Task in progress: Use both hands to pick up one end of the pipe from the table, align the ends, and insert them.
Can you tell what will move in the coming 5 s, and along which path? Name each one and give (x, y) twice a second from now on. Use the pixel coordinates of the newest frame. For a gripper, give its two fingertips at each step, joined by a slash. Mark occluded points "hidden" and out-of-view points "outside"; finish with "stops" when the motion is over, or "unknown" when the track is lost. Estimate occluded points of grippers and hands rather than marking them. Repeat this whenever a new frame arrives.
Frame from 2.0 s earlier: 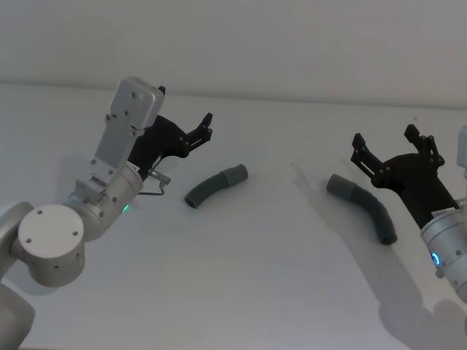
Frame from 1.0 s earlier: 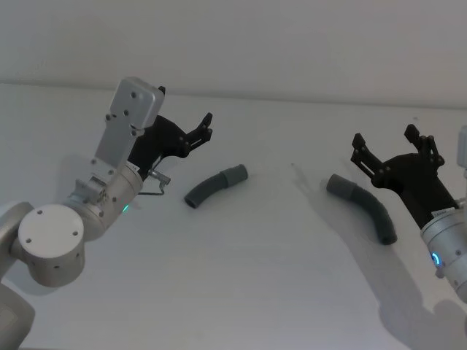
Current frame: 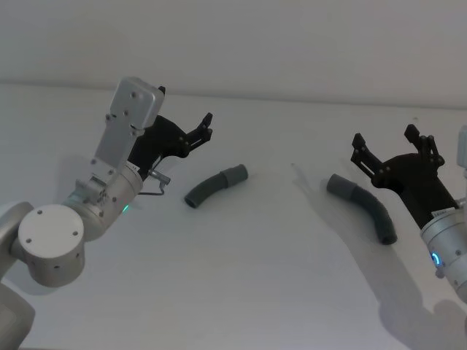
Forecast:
robot's left gripper: (165, 90)/(209, 117) (165, 90)/(209, 117) (179, 97)/(221, 126) (199, 121)/(237, 152) (200, 141)/(235, 173) (204, 149)/(237, 181) (206, 156)/(238, 187) (204, 161)/(235, 191) (209, 163)/(239, 192) (210, 165)/(240, 194) (210, 167)/(240, 195)

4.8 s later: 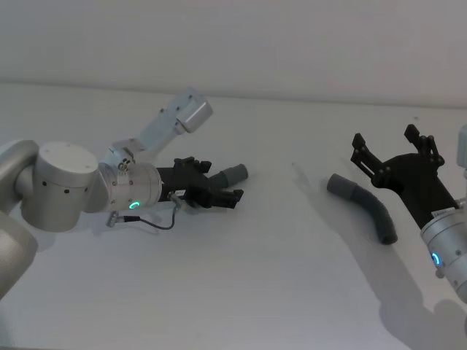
robot's left gripper: (210, 166)/(240, 195) (210, 167)/(240, 196) (211, 171)/(238, 199) (217, 178)/(231, 194) (219, 181)/(228, 192) stops
robot's right gripper: (357, 136)/(408, 126) (357, 136)/(408, 126) (357, 136)/(408, 126) (357, 136)/(408, 126) (356, 137)/(407, 126) (355, 144)/(406, 127) (349, 166)/(399, 141) (346, 187)/(393, 162) (347, 185)/(393, 165) (348, 183)/(392, 166) (348, 191)/(391, 174)

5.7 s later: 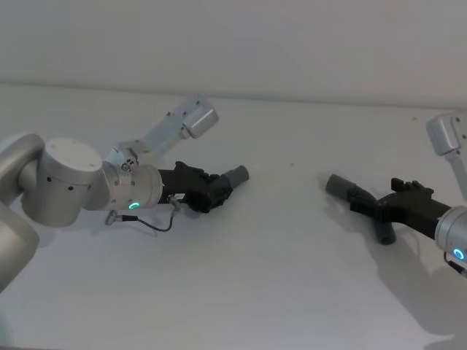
gray hose with white connector: (222, 187) (222, 187) (222, 187) (222, 187) (222, 187) (222, 187) (222, 184) (222, 181) (225, 170) (231, 166) (240, 174)
gray hose with open socket: (364, 205) (364, 205) (364, 205) (364, 205) (366, 203) (367, 201) (368, 195) (370, 189) (378, 173) (384, 171) (383, 193)
robot's left gripper: (218, 181)/(228, 192) (218, 182)/(228, 192) (218, 182)/(228, 192) (218, 182)/(228, 192) (218, 181)/(228, 192) (218, 182)/(228, 192) (218, 182)/(228, 192) (219, 178)/(228, 189) (222, 160)/(229, 172) (224, 157)/(228, 172) (230, 164)/(232, 180)
robot's right gripper: (349, 193)/(391, 180) (350, 201)/(391, 189) (349, 203)/(390, 191) (350, 204)/(386, 194) (360, 201)/(377, 197) (365, 201)/(373, 198) (366, 201)/(373, 199) (368, 192)/(375, 190) (378, 169)/(385, 165) (385, 168)/(391, 163) (387, 194)/(391, 186)

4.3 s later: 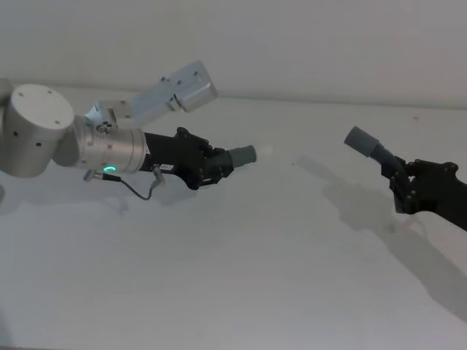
gray hose with white connector: (228, 163) (236, 170) (245, 178) (252, 185) (255, 187) (257, 188) (259, 189) (264, 190) (270, 193) (274, 194) (279, 196)
gray hose with open socket: (384, 162) (383, 184) (383, 206) (382, 224) (382, 227) (379, 226) (376, 222) (374, 221) (374, 219) (375, 221) (376, 223)
robot's left gripper: (224, 156)/(230, 170) (225, 161)/(228, 176) (239, 169)/(239, 186) (250, 177)/(250, 194) (252, 179)/(252, 196) (253, 181)/(253, 198) (255, 181)/(255, 198) (261, 182)/(260, 199) (267, 186)/(266, 203) (271, 187)/(270, 204) (275, 189)/(274, 206)
robot's right gripper: (383, 165)/(390, 160) (386, 180)/(391, 174) (387, 213)/(390, 204) (386, 228)/(389, 219) (386, 231)/(389, 222) (384, 228)/(387, 219) (380, 225)/(383, 216) (378, 224)/(382, 215) (378, 223)/(381, 214) (379, 224)/(382, 215) (380, 226)/(383, 217)

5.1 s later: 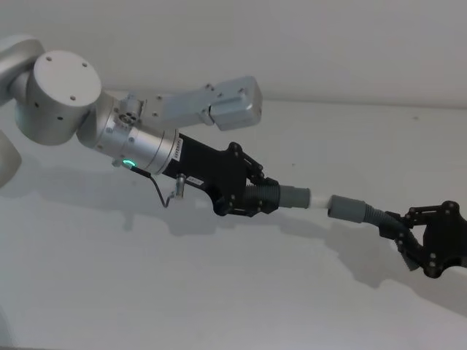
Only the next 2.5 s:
gray hose with white connector: (279, 197) (283, 201) (282, 203) (282, 206) stops
gray hose with open socket: (377, 223) (377, 223) (374, 225) (371, 227) (368, 228) (366, 228)
robot's left gripper: (276, 190)/(275, 207) (280, 194)/(279, 212) (278, 195)/(276, 213) stops
robot's right gripper: (379, 226)/(383, 218) (379, 226)/(382, 218) (377, 228)/(381, 219) (373, 230)/(377, 221) (369, 231)/(372, 223) (367, 233)/(369, 224)

